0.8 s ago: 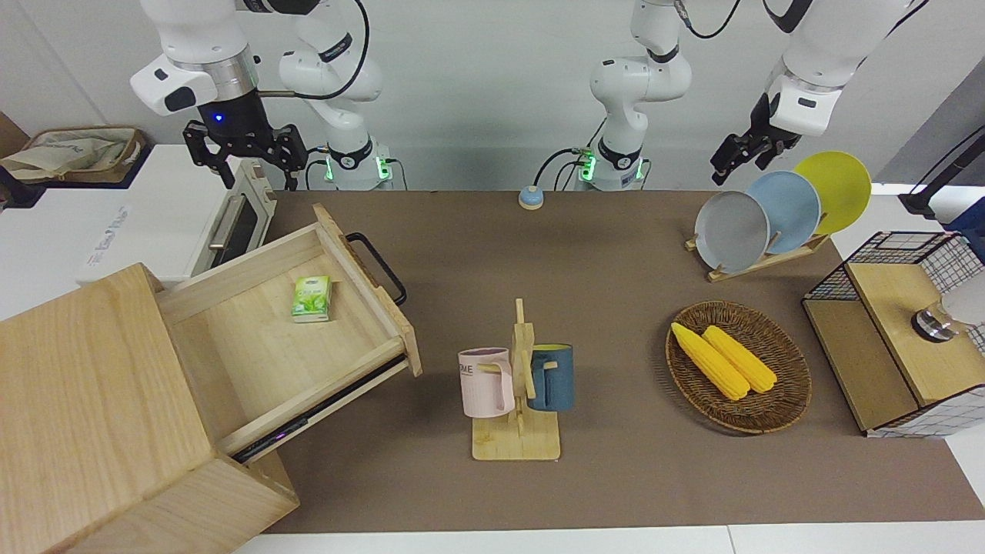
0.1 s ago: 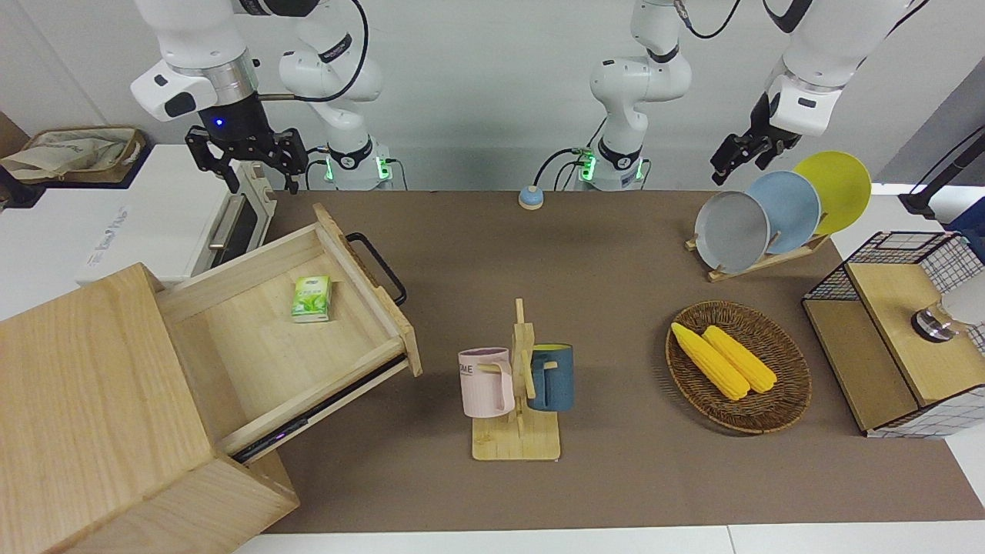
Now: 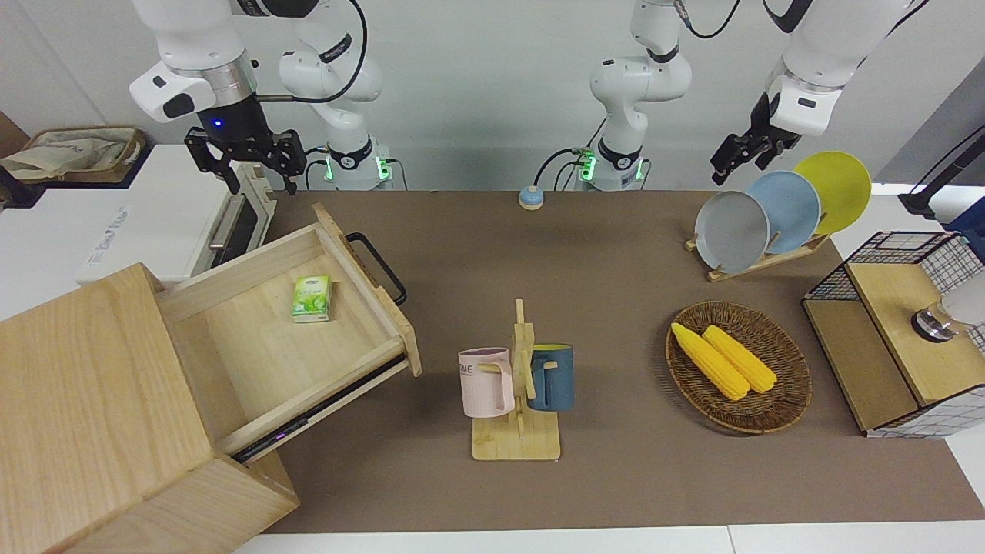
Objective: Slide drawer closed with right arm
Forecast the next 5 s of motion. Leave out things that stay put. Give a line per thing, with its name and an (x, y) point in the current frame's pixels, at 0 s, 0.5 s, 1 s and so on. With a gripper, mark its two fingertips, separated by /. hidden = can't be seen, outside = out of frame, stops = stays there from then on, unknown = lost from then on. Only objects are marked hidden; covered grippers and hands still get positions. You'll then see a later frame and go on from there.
wooden drawer with black handle: (286, 331) (286, 331) (286, 331) (286, 331) (286, 331) (286, 331) (286, 331) (286, 331) (281, 334) (256, 347) (219, 366)
small green box: (311, 299) (311, 299) (311, 299) (311, 299) (311, 299) (311, 299) (311, 299) (311, 299) (306, 301) (281, 314) (244, 332)
robot's right gripper: (239, 191)/(292, 192) (266, 191)/(274, 191) (298, 181)/(299, 181) (348, 171)/(348, 171) (392, 184)/(392, 184) (412, 212)/(412, 212) (416, 237)/(416, 237) (416, 272)/(416, 272) (405, 284)/(405, 284) (383, 302)/(383, 302) (345, 320)/(345, 320)

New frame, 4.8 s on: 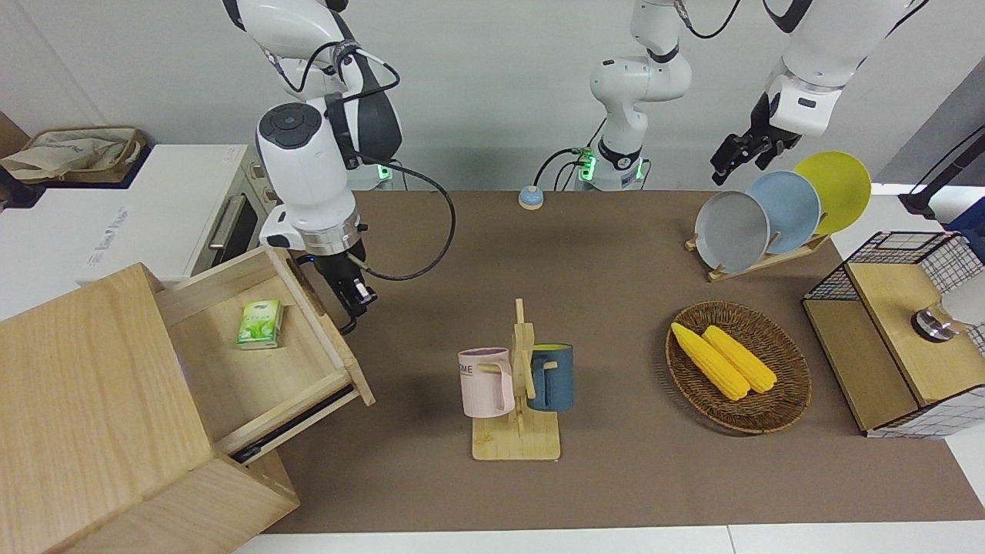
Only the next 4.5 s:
wooden drawer with black handle: (234, 359) (197, 377) (161, 396) (128, 413) (118, 419) stops
small green box: (259, 325) (223, 342) (187, 359) hidden hidden hidden hidden hidden hidden hidden
robot's right gripper: (361, 313)/(361, 313) (324, 332)/(324, 332) (292, 347)/(292, 347) (253, 367)/(253, 368) (250, 374)/(250, 374) (256, 365)/(258, 367) (289, 305)/(314, 317) (248, 254)/(303, 260) (248, 213)/(304, 213) (248, 204)/(305, 203)

